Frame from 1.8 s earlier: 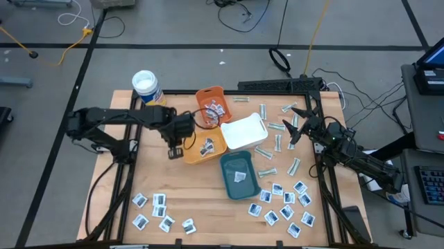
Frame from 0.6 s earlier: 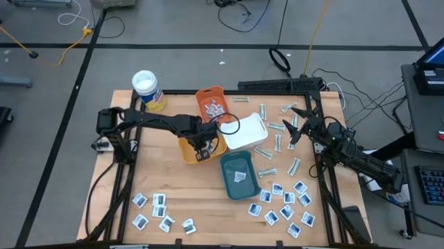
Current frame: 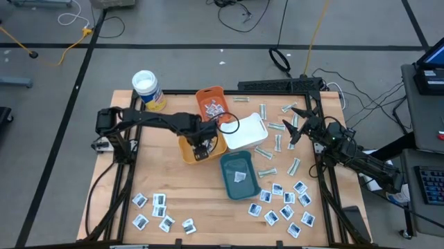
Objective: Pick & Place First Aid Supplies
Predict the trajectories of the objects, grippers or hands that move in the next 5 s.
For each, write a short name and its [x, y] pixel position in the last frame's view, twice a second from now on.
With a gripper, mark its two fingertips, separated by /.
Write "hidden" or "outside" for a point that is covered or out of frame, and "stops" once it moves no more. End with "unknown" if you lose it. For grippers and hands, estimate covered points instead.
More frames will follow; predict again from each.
robot's left gripper: [199, 139]/[202, 149] [198, 140]/[200, 152] [195, 174]/[192, 188] [179, 206]/[170, 220] [188, 218]/[179, 233] [190, 222]/[182, 235] [192, 221]/[184, 233] [189, 224]/[186, 227] [185, 209]/[185, 210] [191, 180]/[191, 180] [195, 139]/[195, 139]

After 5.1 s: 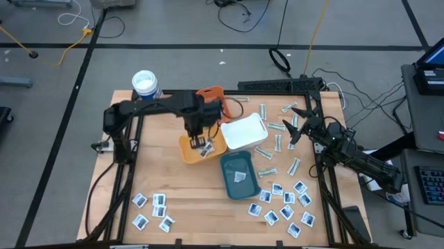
robot's left gripper: [195, 134]/[195, 134] [202, 135]/[202, 135] [199, 145]/[199, 145] [199, 143]/[200, 149] [191, 139]/[194, 152] [192, 144]/[191, 159] [186, 177]/[179, 192] [171, 206]/[160, 220] [168, 218]/[157, 230] [170, 219]/[160, 229] [168, 222]/[163, 227]

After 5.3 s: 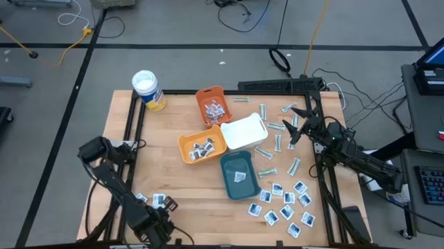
robot's left gripper: [164, 218]/[162, 220] [157, 213]/[156, 214] [179, 182]/[178, 184] [188, 146]/[188, 148] [196, 144]/[196, 145] [200, 147]/[201, 148] [195, 143]/[198, 152] [182, 140]/[185, 152] [176, 164]/[173, 178] [157, 194]/[148, 206] [159, 195]/[150, 207]

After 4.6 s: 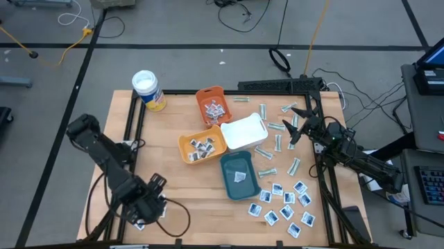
robot's left gripper: [156, 195]/[148, 207] [159, 193]/[151, 204] [161, 194]/[153, 204] [159, 197]/[157, 200] [154, 197]/[154, 198] [150, 195]/[150, 195] [168, 172]/[168, 172] [175, 142]/[175, 142] [193, 145]/[193, 145] [196, 145]/[198, 149] [185, 139]/[190, 149]

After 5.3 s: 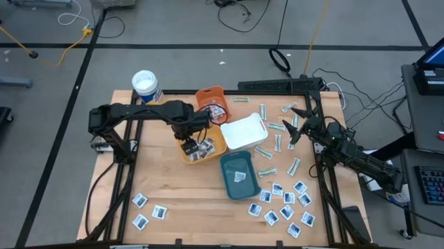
robot's left gripper: [181, 137]/[187, 147] [174, 162]/[174, 174] [161, 193]/[153, 204] [160, 206]/[150, 215] [162, 208]/[154, 216] [162, 208]/[157, 212] [159, 206]/[159, 207] [155, 198]/[155, 199] [174, 175]/[174, 175] [180, 150]/[180, 151] [197, 144]/[197, 144]

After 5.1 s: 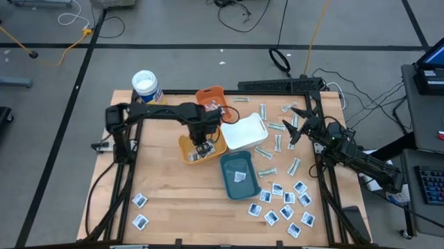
robot's left gripper: [199, 144]/[199, 144] [201, 141]/[203, 146] [188, 136]/[193, 144] [174, 142]/[176, 150] [161, 170]/[157, 179] [144, 188]/[140, 198] [141, 194]/[137, 203] [143, 198]/[140, 207] [144, 201]/[144, 202] [152, 199]/[152, 199] [155, 187]/[155, 187]

